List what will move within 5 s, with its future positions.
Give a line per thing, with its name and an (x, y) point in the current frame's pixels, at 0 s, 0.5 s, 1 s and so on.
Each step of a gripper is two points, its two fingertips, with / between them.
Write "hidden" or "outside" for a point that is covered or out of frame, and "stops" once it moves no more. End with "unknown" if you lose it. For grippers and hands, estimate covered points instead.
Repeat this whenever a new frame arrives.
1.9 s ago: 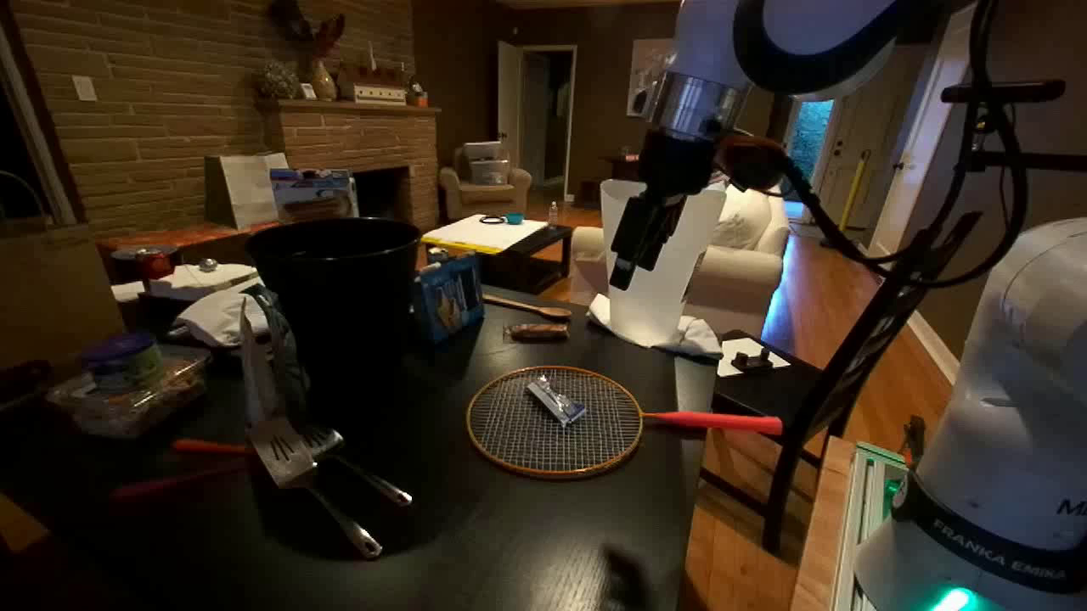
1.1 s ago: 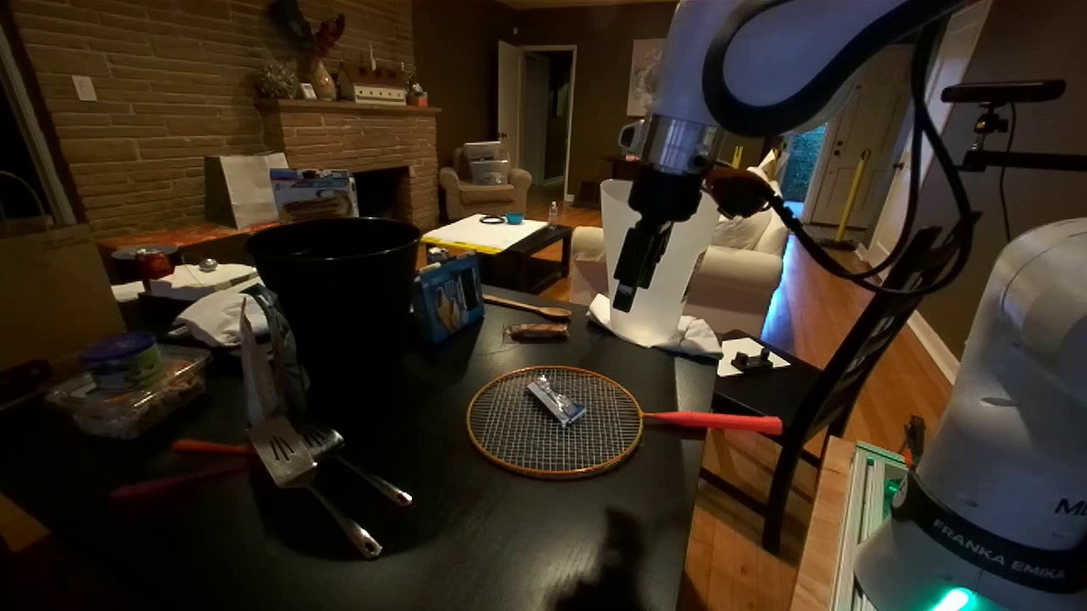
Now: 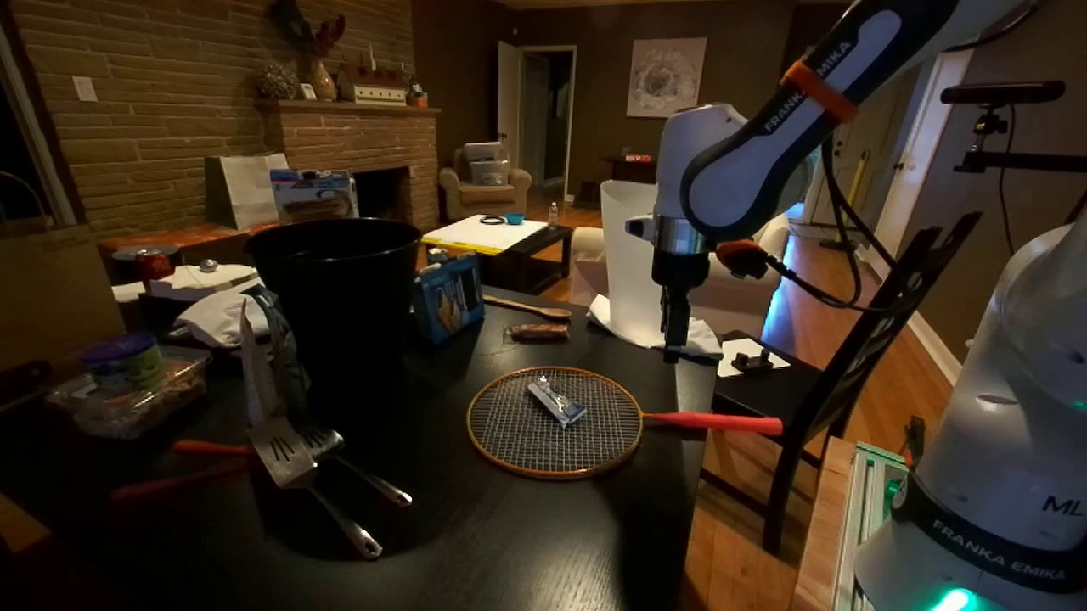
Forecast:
gripper: (667, 330)/(670, 359) (667, 332)/(670, 360) (681, 345)/(680, 373) (681, 368)/(678, 396) (667, 386)/(663, 412) (657, 397)/(657, 424) (656, 402)/(660, 428) (657, 412)/(661, 430) (662, 421)/(663, 429) (666, 420)/(668, 434) (662, 418)/(664, 444)

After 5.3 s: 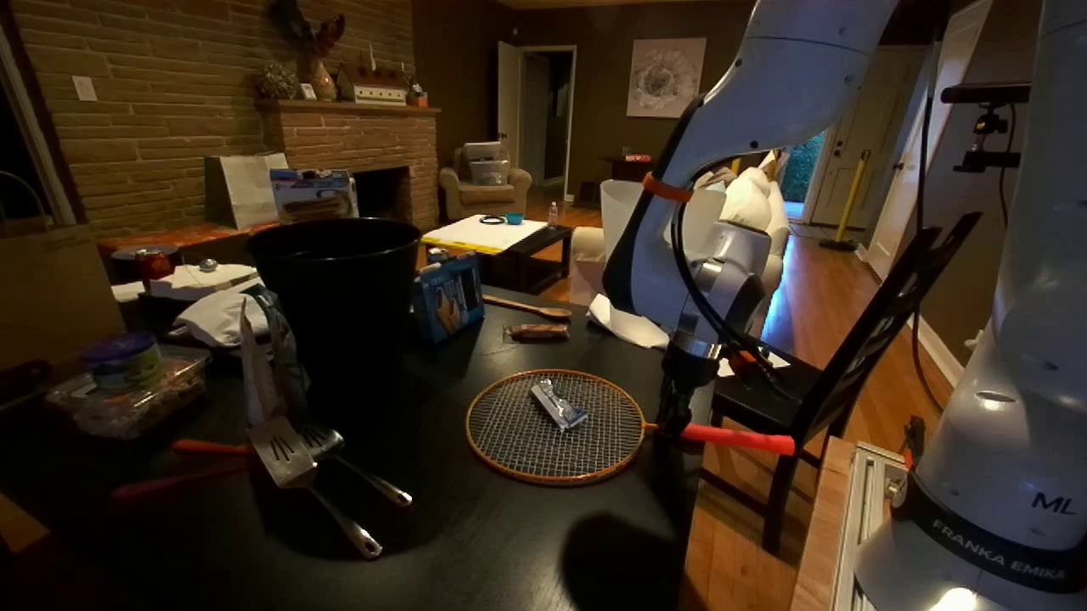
orange badminton racket with red handle: (583, 428) (581, 431) (581, 426) (582, 428) (569, 426) (563, 422) (557, 418) (553, 414) (563, 420) (574, 425) (576, 426)
silver wrapped snack bar: (559, 406) (557, 407) (557, 404) (557, 406) (545, 404) (539, 401) (534, 398) (531, 396) (540, 399) (550, 403) (552, 404)
gripper: (660, 426)/(661, 442) (659, 434)/(660, 440) (658, 430)/(659, 435) (659, 432)/(659, 438) (646, 430)/(646, 436) (634, 421)/(634, 427) (635, 422)/(635, 427) (629, 412)/(629, 417) (645, 423)/(644, 428) (652, 432)/(652, 437) (653, 424)/(652, 445)

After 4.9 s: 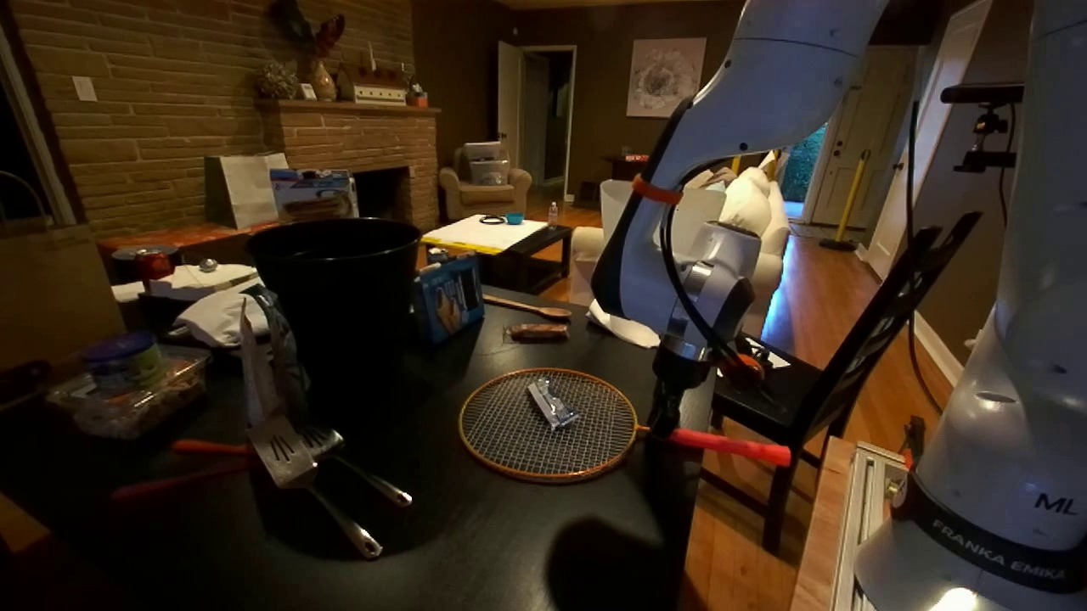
orange badminton racket with red handle: (576, 426) (576, 427) (572, 423) (566, 415) (566, 404) (576, 414) (583, 419) (583, 419) (583, 418) stops
gripper: (653, 425)/(652, 444) (651, 428)/(650, 444) (645, 430)/(645, 435) (635, 414)/(634, 419) (634, 402)/(633, 407) (649, 424)/(648, 428) (652, 426)/(651, 431) (662, 415)/(657, 436) (667, 416)/(661, 441) (666, 419)/(664, 427) (665, 419)/(663, 426)

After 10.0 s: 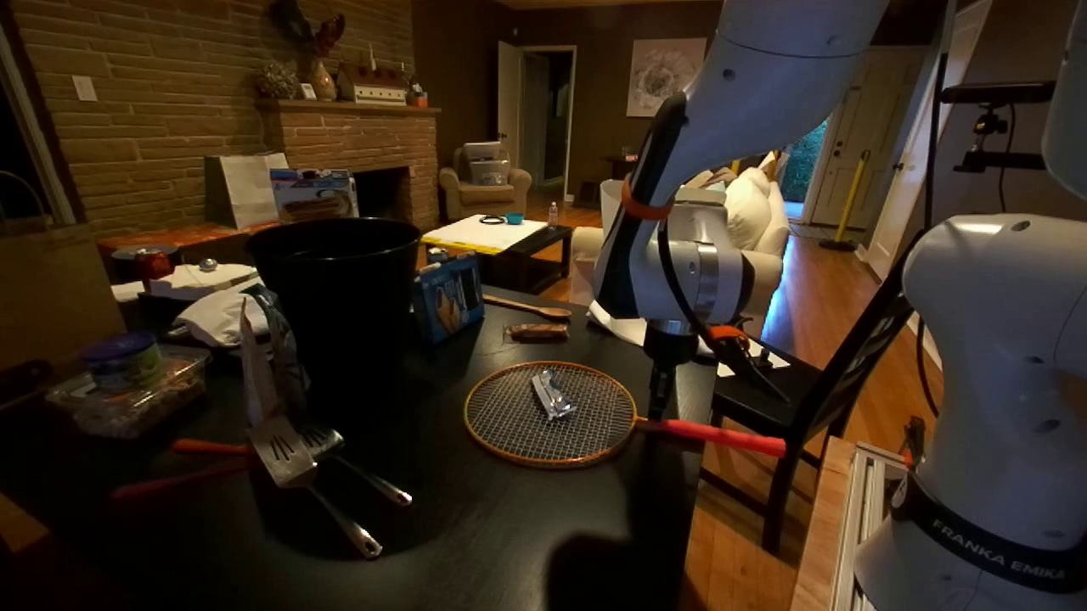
gripper: (655, 415)/(655, 415) (653, 408)/(652, 417) (655, 401)/(652, 425) (656, 398)/(652, 429) (660, 403)/(656, 430) (662, 408)/(657, 436) (658, 419)/(655, 439) (653, 427)/(652, 433) (653, 421)/(650, 441) (648, 427)/(647, 433) (644, 424)/(643, 429)

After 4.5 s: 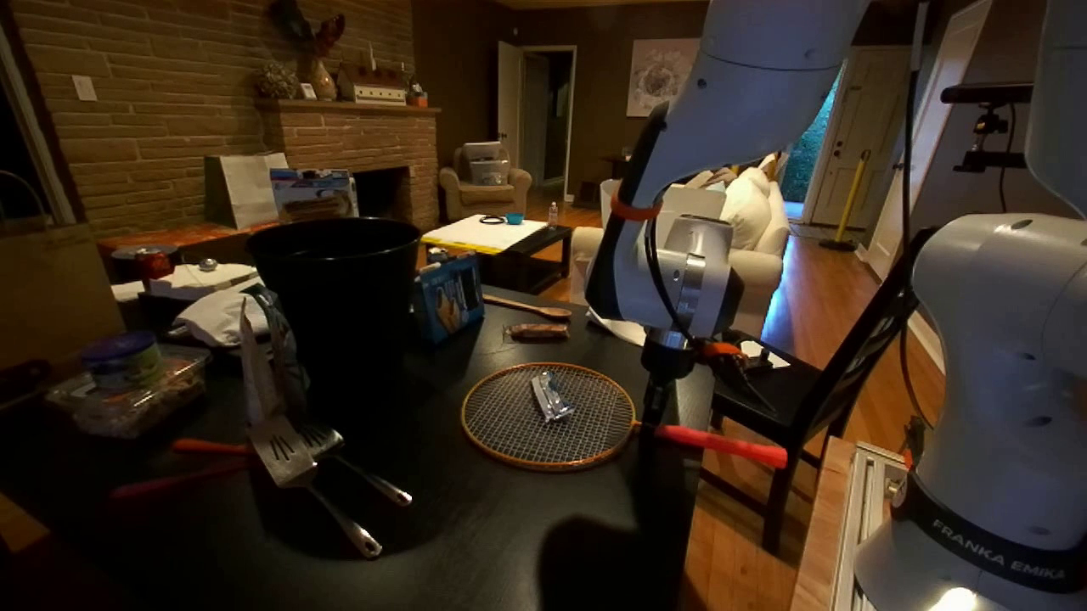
orange badminton racket with red handle: (576, 421) (571, 413) (566, 405) (563, 401) (564, 397) (560, 384) (550, 364) (543, 339) (547, 296) (551, 280) (552, 274)
silver wrapped snack bar: (552, 397) (548, 391) (543, 384) (540, 382) (539, 379) (534, 366) (524, 348) (517, 326) (520, 282) (524, 266) (524, 260)
gripper: (648, 427)/(647, 434) (644, 425)/(643, 430) (637, 408)/(636, 413) (636, 402)/(635, 406) (635, 395)/(634, 400) (642, 383)/(642, 387) (632, 370)/(631, 373) (610, 337)/(609, 340) (624, 287)/(623, 290) (638, 276)/(638, 279) (638, 275)/(638, 278)

